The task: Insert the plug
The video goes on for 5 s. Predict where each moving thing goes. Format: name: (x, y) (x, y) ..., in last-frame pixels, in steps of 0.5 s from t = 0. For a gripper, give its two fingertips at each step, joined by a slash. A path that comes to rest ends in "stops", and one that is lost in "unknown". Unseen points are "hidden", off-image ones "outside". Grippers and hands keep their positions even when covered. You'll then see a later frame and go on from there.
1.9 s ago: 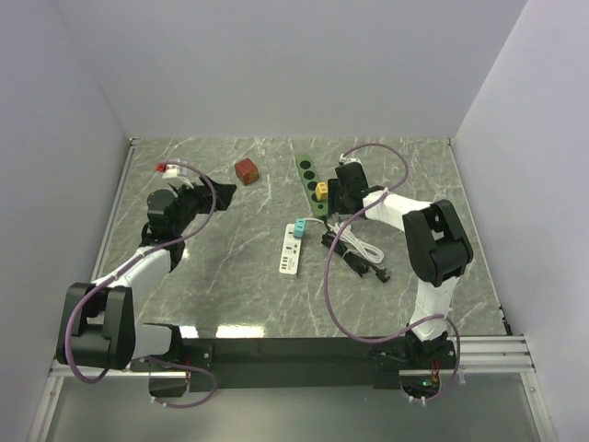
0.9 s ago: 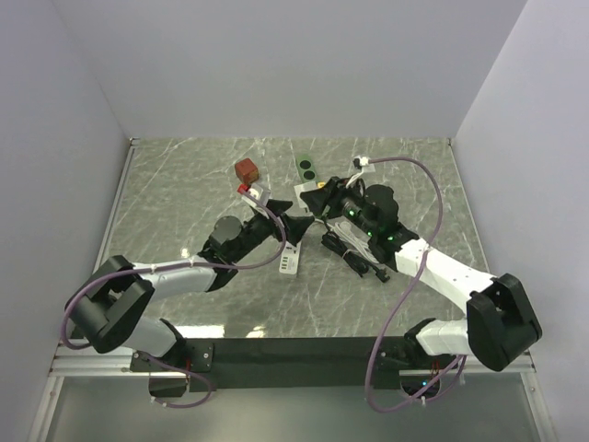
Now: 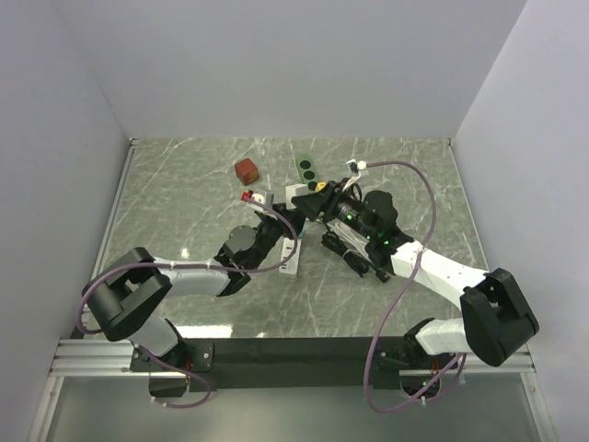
white cube plug adapter: (297, 195) (295, 199) (305, 220) (299, 245) (300, 253) (300, 254) (300, 251) (306, 237) (306, 241) (301, 249) (311, 234)
robot's left gripper: (301, 202)/(308, 204) (298, 206)/(307, 210) (305, 225)/(312, 233) (301, 251)/(303, 262) (300, 259)/(302, 271) (302, 257)/(303, 268) (301, 256)/(303, 267) (286, 246)/(297, 270) (259, 228)/(277, 238) (262, 226)/(277, 236) (272, 234)/(290, 244)
robot's right gripper: (292, 199)/(303, 196) (291, 203)/(302, 199) (310, 201)/(327, 187) (312, 248)/(316, 219) (304, 267)/(302, 237) (297, 266)/(295, 244) (296, 262)/(295, 249) (302, 237)/(306, 226) (301, 246)/(306, 237) (298, 256)/(303, 246) (303, 240)/(309, 231)

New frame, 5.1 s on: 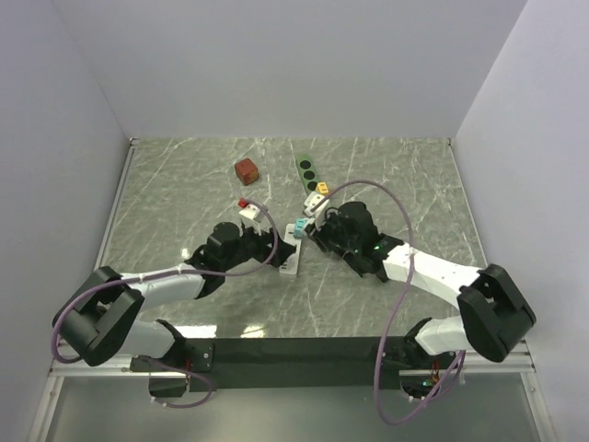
white cube plug adapter: (313, 230) (318, 225) (314, 228) (309, 236) (305, 243) hidden hidden hidden hidden hidden hidden
white power strip with teal plug: (292, 249) (292, 249) (293, 248) (290, 250) (287, 253) (283, 254) (280, 255) stops
robot's left gripper: (276, 237)/(295, 247) (276, 258)/(301, 265) (282, 256)/(297, 260) (276, 259)/(290, 265) (271, 262)/(289, 270) (265, 266)/(285, 274) (260, 270)/(280, 277) (258, 270)/(277, 276) (256, 268)/(276, 274) (256, 264)/(275, 269) (256, 261)/(274, 264)
robot's right gripper: (307, 234)/(314, 225) (314, 229)/(321, 221) (310, 234)/(317, 225) (304, 249)/(309, 240) (298, 254)/(302, 244) (293, 257)/(297, 247) (291, 255)/(295, 245) (288, 254)/(291, 244) stops

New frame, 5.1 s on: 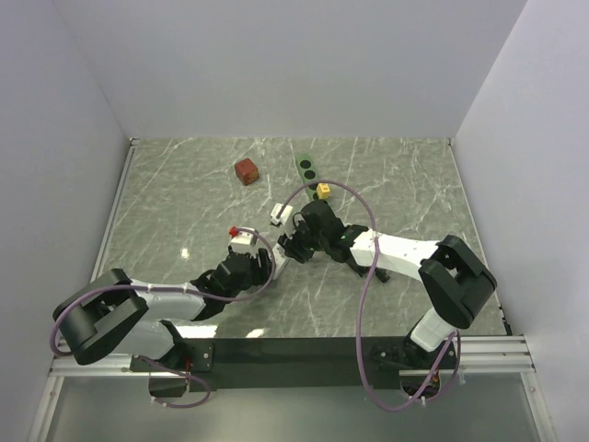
robot's left gripper: (257, 260)/(274, 263) (256, 259)/(273, 261) (255, 258)/(272, 260) (255, 257)/(272, 259) (254, 253)/(270, 255) (257, 252)/(263, 252) (258, 250)/(262, 250) (256, 253)/(263, 254) (253, 256)/(266, 257) (229, 248)/(253, 245) (196, 205)/(226, 195)
robot's right gripper: (285, 254)/(290, 244) (285, 254)/(290, 244) (286, 255)/(292, 246) (284, 256)/(289, 247) (276, 255)/(282, 246) (273, 254)/(279, 246) (271, 257)/(278, 249) (270, 267)/(279, 254) (276, 268)/(295, 246) (316, 230)/(342, 216) (354, 204)/(382, 198)

